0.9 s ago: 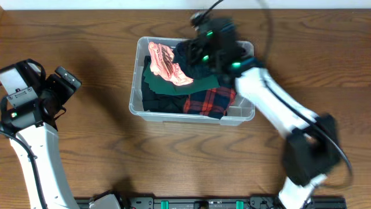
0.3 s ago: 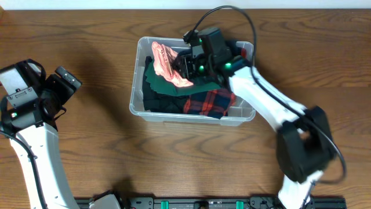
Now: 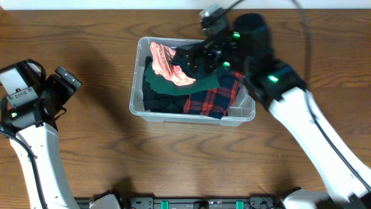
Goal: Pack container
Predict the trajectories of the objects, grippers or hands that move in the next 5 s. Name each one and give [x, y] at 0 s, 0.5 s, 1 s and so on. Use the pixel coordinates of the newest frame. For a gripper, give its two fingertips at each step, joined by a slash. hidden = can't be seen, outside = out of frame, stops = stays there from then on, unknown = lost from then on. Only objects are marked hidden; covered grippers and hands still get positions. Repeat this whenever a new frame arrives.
robot's left gripper: [50, 98]/[72, 75] [50, 98]/[72, 75] [50, 98]/[72, 75] [51, 98]/[72, 75] [51, 98]/[72, 75] [51, 98]/[72, 75] [51, 98]/[72, 75] [51, 98]/[72, 75] [51, 98]/[72, 75] [50, 98]/[72, 75] [56, 109]/[79, 88]
robot's right gripper: [179, 46]/[206, 29] [252, 54]/[293, 45] [307, 68]/[351, 72] [283, 117]/[316, 124] [281, 123]/[311, 130] stops

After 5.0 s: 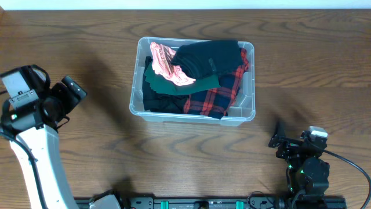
robot's left gripper: [56, 109]/[79, 88] [56, 90]/[92, 83] [71, 92]/[111, 95] [78, 116]/[118, 120] [89, 127]/[126, 132] [95, 127]/[130, 132] [97, 129]/[130, 133] [98, 132]/[130, 135] [100, 134]/[131, 137] stops

